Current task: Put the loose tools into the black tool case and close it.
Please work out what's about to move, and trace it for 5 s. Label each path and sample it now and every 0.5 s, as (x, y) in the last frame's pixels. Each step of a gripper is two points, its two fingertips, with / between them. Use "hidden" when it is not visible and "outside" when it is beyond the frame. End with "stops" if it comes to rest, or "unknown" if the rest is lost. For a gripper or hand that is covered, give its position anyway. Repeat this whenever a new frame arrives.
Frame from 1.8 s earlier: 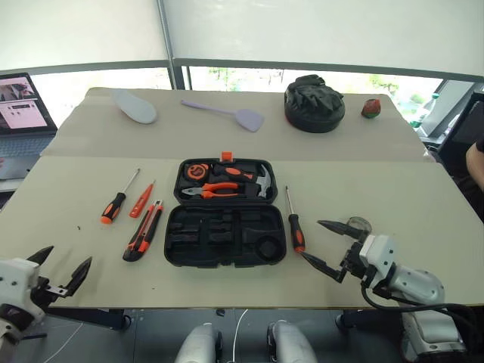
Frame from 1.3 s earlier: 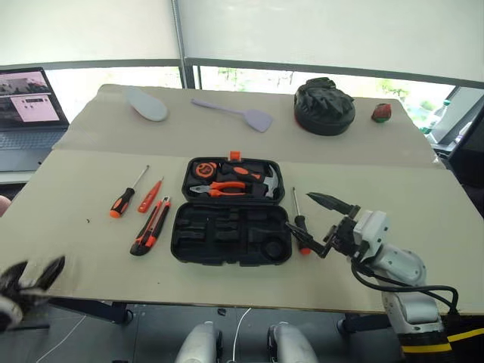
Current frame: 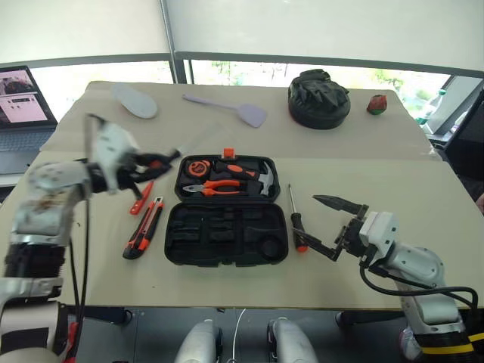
black and orange flathead screwdriver: (162, 163) (203, 209) (208, 212) (209, 212) (211, 212) (212, 213) (212, 213) (209, 213) stops
black and orange Phillips screwdriver: (298, 227) (294, 226) (296, 226) (296, 226) (298, 227) (299, 227) (299, 227) (294, 226) (289, 226) (288, 226) (314, 213)
left gripper: (169, 158)/(171, 166) (206, 206)/(203, 213) (211, 208)/(208, 216) (216, 203)/(215, 209) (222, 207)/(221, 212) (201, 198)/(204, 216) (189, 199)/(199, 228) (197, 206)/(208, 242) (206, 212)/(216, 249) (210, 215)/(220, 252) (210, 214)/(221, 251)
right gripper: (312, 196)/(291, 228) (315, 197)/(296, 231) (315, 201)/(296, 235) (313, 203)/(294, 235) (316, 209)/(296, 240) (359, 232)/(334, 257) (347, 218)/(321, 233) (314, 222)/(300, 231) (293, 230)/(287, 237) (291, 233)/(285, 239) (318, 222)/(310, 227)

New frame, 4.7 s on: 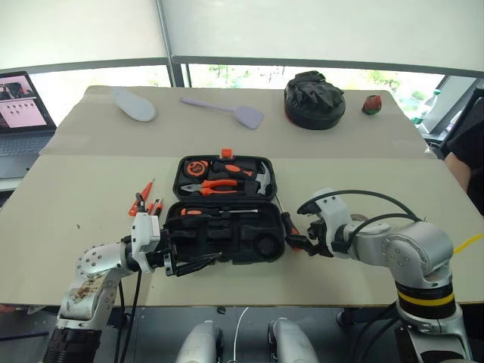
black and orange Phillips screwdriver: (289, 226) (331, 205) (227, 203) (225, 215) (234, 217) (239, 219) (241, 220) stops
left gripper: (212, 216)/(222, 253) (209, 213)/(221, 249) (169, 216)/(185, 244) (157, 222)/(175, 251) (157, 226)/(175, 255) (155, 230)/(174, 259) (154, 234)/(171, 264) (158, 228)/(176, 257) (109, 226)/(136, 244) (58, 237)/(87, 239) (119, 209)/(129, 212)
right gripper: (291, 235)/(285, 239) (336, 214)/(327, 219) (239, 200)/(237, 209) (239, 211)/(236, 220) (245, 214)/(242, 221) (242, 214)/(240, 221) (235, 214)/(234, 220) (229, 213)/(228, 220) (253, 204)/(246, 223) (283, 188)/(268, 224) (262, 174)/(249, 214)

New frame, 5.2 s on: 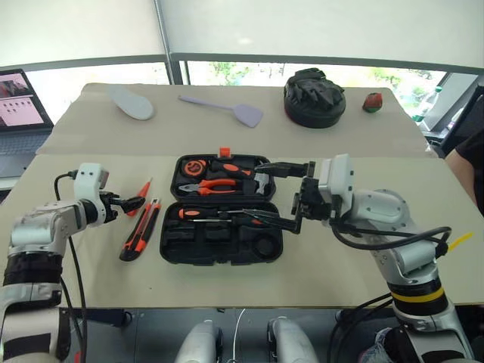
orange voltage tester pen: (138, 199) (164, 187) (193, 186) (202, 228) (194, 228) (194, 228) (199, 225) (203, 223) stops
left gripper: (144, 198)/(145, 201) (162, 187)/(164, 193) (183, 186)/(184, 195) (196, 225)/(193, 234) (198, 222)/(193, 235) (203, 203)/(195, 221) (206, 215)/(202, 225) (209, 225)/(208, 229) (209, 217)/(207, 221) stops
right gripper: (254, 168)/(242, 210) (268, 176)/(257, 217) (284, 187)/(274, 228) (286, 200)/(278, 241) (283, 201)/(274, 241) (278, 200)/(270, 240) (276, 202)/(268, 241) stops

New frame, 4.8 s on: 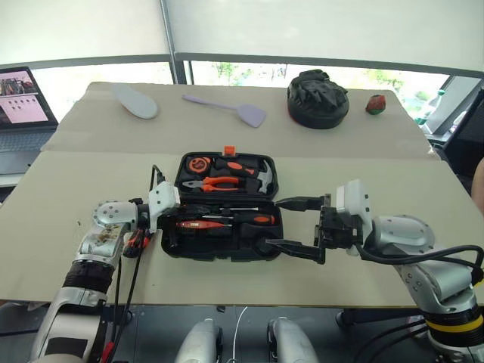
orange voltage tester pen: (202, 224) (203, 224) (196, 226) (191, 227) (195, 226) (198, 225) stops
orange and black utility knife: (143, 229) (144, 229) (139, 232) (135, 234) (140, 232) (144, 230) (155, 231) (180, 237) (205, 242) (209, 246) (211, 248)
left gripper: (209, 209)/(208, 213) (211, 220)/(209, 224) (168, 205)/(176, 216) (103, 220)/(125, 232) (122, 220)/(139, 230) (140, 220)/(154, 228) (154, 224)/(164, 231) (178, 230)/(182, 240) (202, 236)/(201, 249) (208, 239)/(205, 250) (213, 239)/(210, 247)
right gripper: (273, 203)/(265, 241) (273, 203)/(264, 241) (281, 202)/(271, 239) (288, 202)/(278, 240) (280, 195)/(270, 236) (272, 188)/(263, 232) (276, 192)/(267, 236) (284, 201)/(276, 244) (293, 211)/(284, 252) (294, 213)/(285, 253) (293, 215)/(283, 252)

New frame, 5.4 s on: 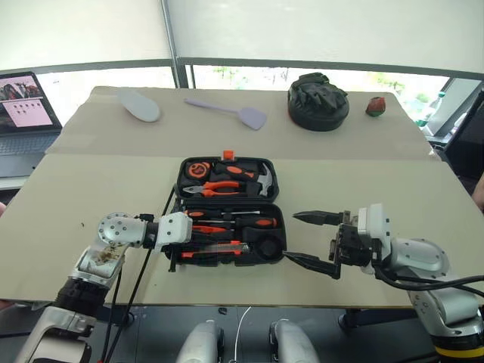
black and orange flathead screwdriver: (209, 213) (209, 214) (205, 216) (207, 215) (204, 215) (207, 214) (209, 214) (206, 215) (208, 217) (222, 224) (225, 233)
black and orange Phillips screwdriver: (246, 222) (246, 223) (242, 223) (244, 223) (241, 222) (245, 222) (247, 222) (245, 222) (248, 224) (263, 235) (267, 245)
orange voltage tester pen: (201, 229) (200, 230) (196, 232) (198, 231) (195, 232) (199, 231) (200, 231) (198, 231) (200, 233) (213, 241) (215, 250)
orange and black utility knife: (213, 250) (213, 251) (210, 252) (212, 251) (209, 251) (212, 251) (213, 250) (212, 251) (215, 253) (227, 263) (229, 274)
roll of black tape: (361, 227) (360, 227) (356, 225) (362, 229) (329, 221) (284, 237) (270, 246) (267, 247) (270, 249) (286, 263) (290, 275)
black tool case: (226, 213) (226, 214) (222, 215) (224, 215) (221, 215) (225, 214) (226, 214) (224, 214) (227, 215) (241, 225) (244, 234)
left gripper: (216, 239)/(214, 244) (206, 221)/(206, 237) (196, 210)/(202, 242) (204, 215)/(210, 253) (207, 217)/(213, 256) (203, 224)/(210, 264) (193, 221)/(200, 258) (162, 207)/(165, 221) (172, 203)/(172, 206) (191, 208)/(191, 212) (194, 217)/(193, 222)
right gripper: (292, 216)/(282, 252) (359, 233)/(337, 260) (388, 229)/(363, 256) (372, 229)/(356, 247) (328, 222)/(318, 233) (282, 240)/(272, 253) (269, 243)/(269, 270) (289, 212)/(287, 229) (285, 203)/(283, 206) (290, 214)/(289, 218) (295, 221)/(293, 225)

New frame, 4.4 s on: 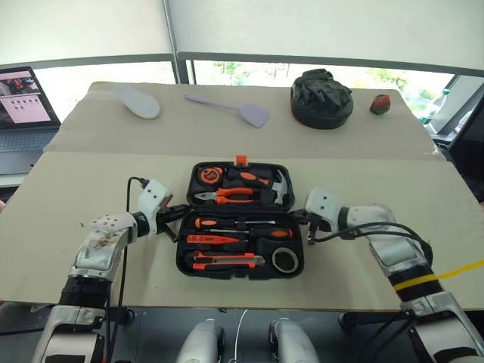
black and orange flathead screwdriver: (222, 222) (225, 233) (224, 232) (222, 231) (223, 213) hidden hidden hidden hidden hidden hidden
black and orange Phillips screwdriver: (262, 232) (267, 245) (265, 244) (264, 243) (264, 224) (262, 227) hidden hidden hidden hidden hidden
orange voltage tester pen: (213, 239) (215, 250) (214, 250) (213, 249) (215, 231) (213, 236) hidden hidden hidden hidden hidden
orange and black utility knife: (227, 260) (229, 274) (228, 273) (227, 272) (230, 252) (228, 257) hidden hidden hidden hidden hidden
roll of black tape: (284, 260) (290, 275) (289, 274) (287, 272) (288, 251) (286, 253) hidden hidden hidden hidden hidden
black tool case: (240, 222) (244, 234) (243, 233) (242, 232) (243, 203) (241, 219) (241, 248) (240, 245) (232, 228) (230, 217) (228, 217)
left gripper: (190, 206)/(191, 209) (194, 219)/(193, 224) (196, 208)/(196, 213) (199, 197)/(199, 201) (190, 177)/(192, 181) (178, 197)/(180, 205) (172, 226)/(179, 239) (183, 216)/(186, 224) (182, 215)/(182, 220) (182, 186)/(183, 190) (227, 200)/(227, 203)
right gripper: (289, 212)/(287, 216) (296, 223)/(294, 228) (292, 212)/(291, 216) (288, 200)/(287, 205) (298, 177)/(296, 182) (305, 192)/(300, 200) (301, 231)/(297, 244) (287, 257)/(284, 264) (275, 241)/(273, 245) (280, 221)/(279, 224) (272, 233)/(270, 235)

